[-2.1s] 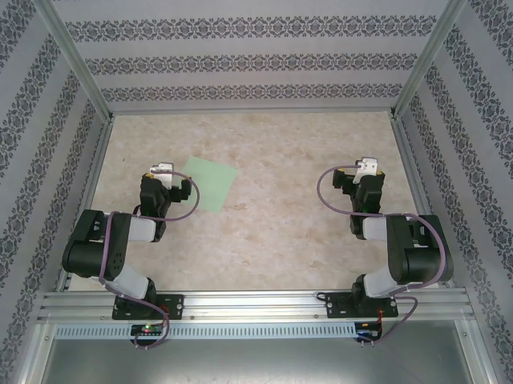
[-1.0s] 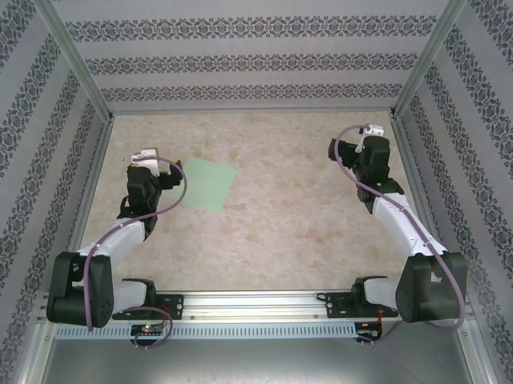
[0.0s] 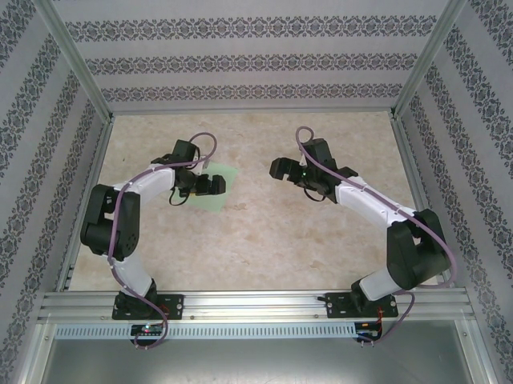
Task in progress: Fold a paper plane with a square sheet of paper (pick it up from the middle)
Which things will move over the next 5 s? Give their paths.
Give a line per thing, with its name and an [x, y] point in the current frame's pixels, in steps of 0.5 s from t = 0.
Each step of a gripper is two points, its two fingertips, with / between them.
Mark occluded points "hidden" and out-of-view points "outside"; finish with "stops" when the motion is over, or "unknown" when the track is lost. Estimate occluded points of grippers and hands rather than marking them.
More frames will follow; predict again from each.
light green square paper sheet: [204, 184] [212, 191] [229, 202] [242, 206] [242, 206] [242, 206] [257, 208] [269, 209] stops
robot's left gripper: [198, 193]/[222, 190] [210, 210]/[234, 206] [253, 220]/[278, 216] [252, 199]/[278, 197] [183, 196]/[208, 183] [179, 195]/[204, 182] [189, 192]/[214, 181] stops
robot's right gripper: [274, 169]/[297, 177] [274, 171]/[297, 179] [302, 173]/[325, 185] [303, 174]/[325, 187] [233, 177]/[253, 183] [241, 188]/[258, 196] [276, 195]/[294, 206] [254, 191]/[282, 192] [252, 200]/[279, 200] [248, 203]/[275, 202] [249, 203]/[276, 203]

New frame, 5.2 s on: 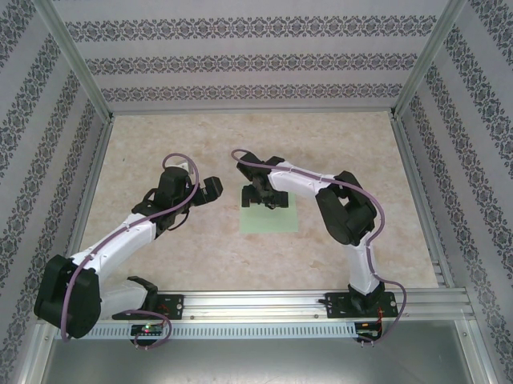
light green square paper sheet: [269, 209] [268, 208] [268, 208] [263, 205] [252, 192] [259, 202] stops
robot's left gripper: [193, 192]/[217, 184] [196, 193]/[219, 185] [196, 192]/[220, 184] [196, 191]/[219, 183] [196, 189]/[219, 182] [200, 187]/[223, 179] [209, 183]/[231, 176] [218, 182]/[239, 175] [218, 182]/[239, 175] [221, 185]/[239, 178] [225, 187]/[242, 181]
robot's right gripper: [251, 204]/[277, 205] [252, 206]/[278, 208] [254, 206]/[276, 207] [254, 202]/[267, 203] [246, 189]/[256, 192] [256, 196]/[265, 202] [263, 198]/[278, 207] [263, 201]/[274, 208] [259, 201]/[269, 209] [262, 201]/[275, 209] [267, 204]/[282, 211]

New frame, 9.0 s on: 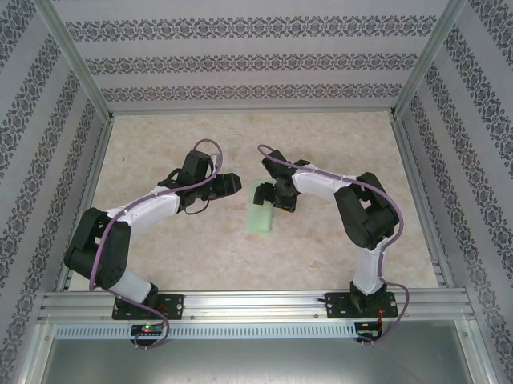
robot's left gripper: [227, 190]/[240, 185] [226, 191]/[238, 187] [226, 191]/[238, 187] [226, 191]/[238, 187] [232, 192]/[236, 190] [248, 200]/[248, 200] [252, 202]/[253, 201] stops
robot's right gripper: [260, 204]/[280, 210] [259, 204]/[280, 210] [259, 204]/[280, 210] [260, 205]/[280, 210] [260, 206]/[280, 210] [260, 206]/[280, 210] [260, 206]/[280, 210] [260, 206]/[280, 210] [261, 202]/[282, 208] [265, 193]/[265, 194] [262, 196]/[262, 196]

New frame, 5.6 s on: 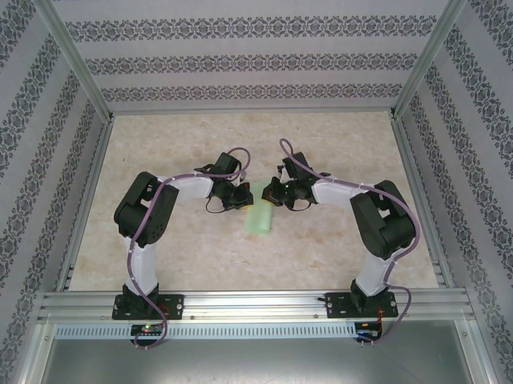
robot's right gripper: [262, 199]/[262, 199] [266, 211]/[266, 211] [264, 204]/[265, 205] [269, 219]/[270, 220] [264, 216]/[265, 216] [266, 228]/[267, 228] [265, 233]/[266, 233] [270, 199]/[271, 200] [270, 206]/[271, 207] [266, 190]/[267, 190] [269, 197]/[271, 198]

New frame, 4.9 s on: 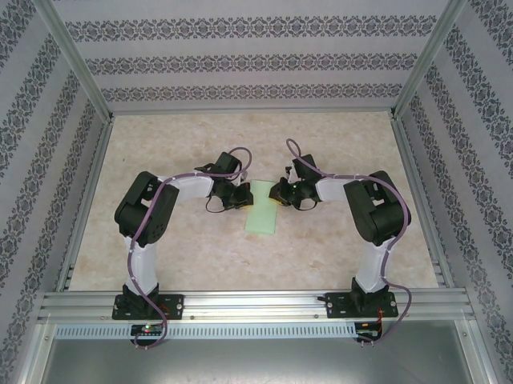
robot's right gripper: [269, 198]/[271, 199] [267, 183]/[269, 184] [270, 191]/[272, 192] [272, 180]/[274, 181] [274, 183]/[275, 184] [273, 182]/[274, 183] [272, 177]/[274, 178] [268, 204]/[270, 205] [266, 208]/[268, 210] [266, 218]/[268, 219] [265, 229]/[267, 230]

